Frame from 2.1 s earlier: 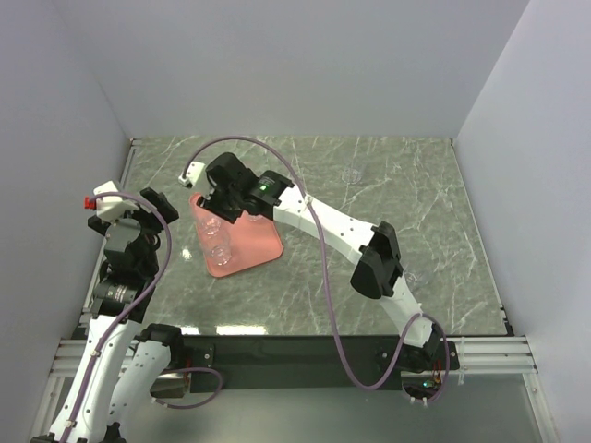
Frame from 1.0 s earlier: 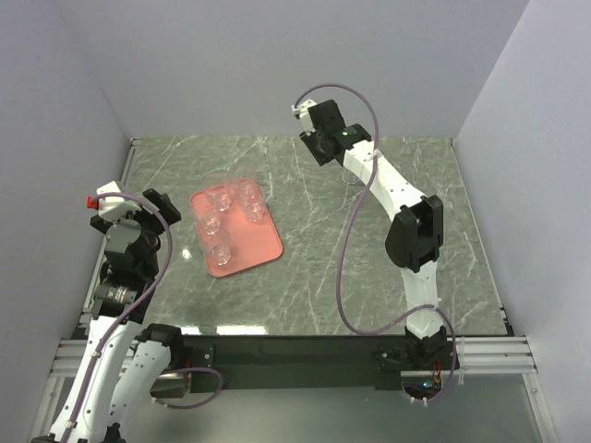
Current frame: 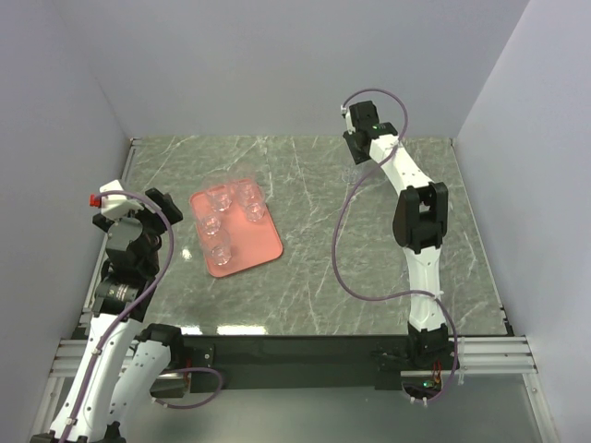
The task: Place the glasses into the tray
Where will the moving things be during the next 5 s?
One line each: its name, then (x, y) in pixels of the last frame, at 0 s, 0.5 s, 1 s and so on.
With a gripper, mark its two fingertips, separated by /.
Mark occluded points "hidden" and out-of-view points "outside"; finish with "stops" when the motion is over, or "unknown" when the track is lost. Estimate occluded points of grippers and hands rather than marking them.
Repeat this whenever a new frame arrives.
clear glass tumbler: (352, 172) (355, 172) (353, 186) (323, 206) (275, 226) (246, 236) (244, 238) (244, 238) (244, 238) hidden hidden
robot's left gripper: (134, 210)/(167, 194) (134, 210)/(168, 194) (143, 209)/(177, 196) (151, 207)/(185, 197) (154, 206)/(189, 199) (151, 205)/(187, 198) (154, 205)/(189, 199) (171, 203)/(204, 201) (221, 215)/(244, 217) (272, 235)/(292, 238) (315, 253)/(338, 259)
robot's right gripper: (361, 161)/(369, 157) (367, 164)/(371, 163) (363, 166)/(363, 166) (321, 196)/(321, 196) (279, 212)/(279, 212) (251, 222)/(251, 222) (248, 222)/(249, 220) (253, 223)/(259, 212) (346, 200)/(355, 189) (401, 223)/(414, 219) (415, 234)/(428, 231)

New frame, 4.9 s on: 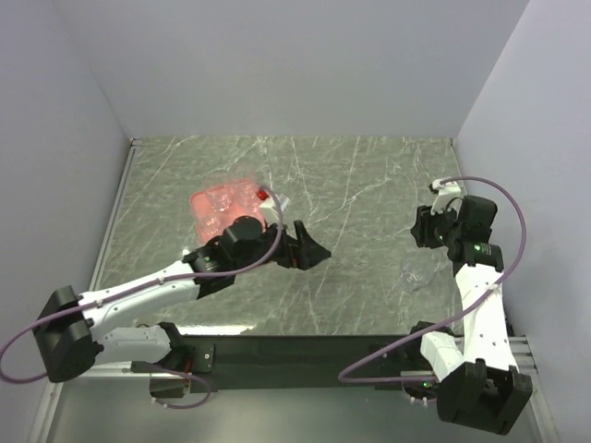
clear glass tumbler: (416, 274) (416, 274) (416, 274) (416, 274) (413, 275) (402, 266) (390, 252) (383, 247) (380, 246) (370, 248) (329, 252)
robot's left gripper: (308, 248)/(330, 253) (330, 258)/(354, 265) (326, 260)/(351, 268) (318, 264)/(344, 272) (315, 266)/(340, 273) (320, 267)/(345, 272) (328, 255)/(356, 255) (341, 249)/(369, 248) (351, 248)/(367, 247) (355, 248)/(355, 248) (310, 256)/(311, 256)
robot's right gripper: (412, 230)/(425, 227) (416, 249)/(429, 246) (419, 255)/(430, 252) (421, 258)/(429, 256) (423, 261)/(423, 261) (412, 253)/(412, 253) (399, 236)/(399, 236) (389, 234)/(389, 234) (389, 234)/(389, 234) (381, 239)/(384, 238) (380, 248)/(399, 233)

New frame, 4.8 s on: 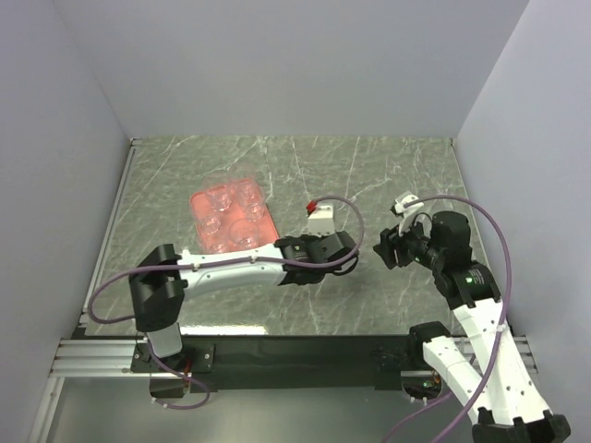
clear glass tumbler: (351, 254) (303, 250) (286, 232) (281, 226) (275, 227) (269, 225) (266, 224) stops
robot's left gripper: (329, 256)/(330, 256) (287, 253)/(287, 252) (269, 234)/(270, 234) (264, 223)/(264, 223) (259, 223)/(260, 223) (253, 220)/(254, 221) (253, 218)/(257, 219) (253, 212)/(264, 215) (251, 195)/(265, 196) (248, 209)/(255, 209) (251, 216)/(258, 216)
robot's right gripper: (374, 246)/(390, 235) (382, 249)/(402, 236) (384, 248)/(404, 236) (386, 247)/(406, 235) stops

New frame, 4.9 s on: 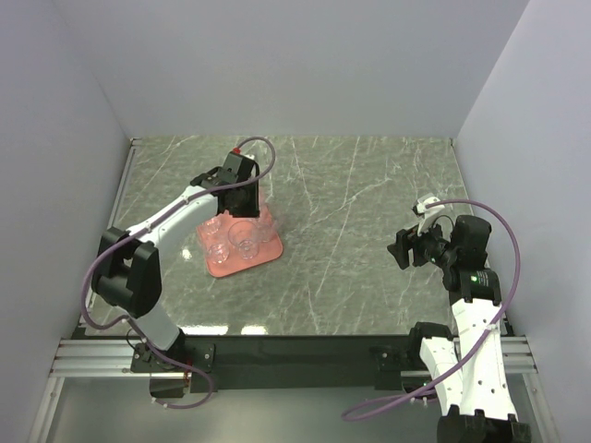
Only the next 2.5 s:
robot's left gripper: (251, 215)/(259, 215) (250, 218)/(254, 218) (246, 225)/(250, 224) (242, 208)/(256, 207) (197, 201)/(231, 197) (135, 226)/(171, 211)
robot's right gripper: (389, 246)/(409, 234) (389, 246)/(409, 234) (389, 246)/(409, 234) (389, 246)/(409, 234) (397, 236)/(426, 226) (429, 214)/(464, 222)

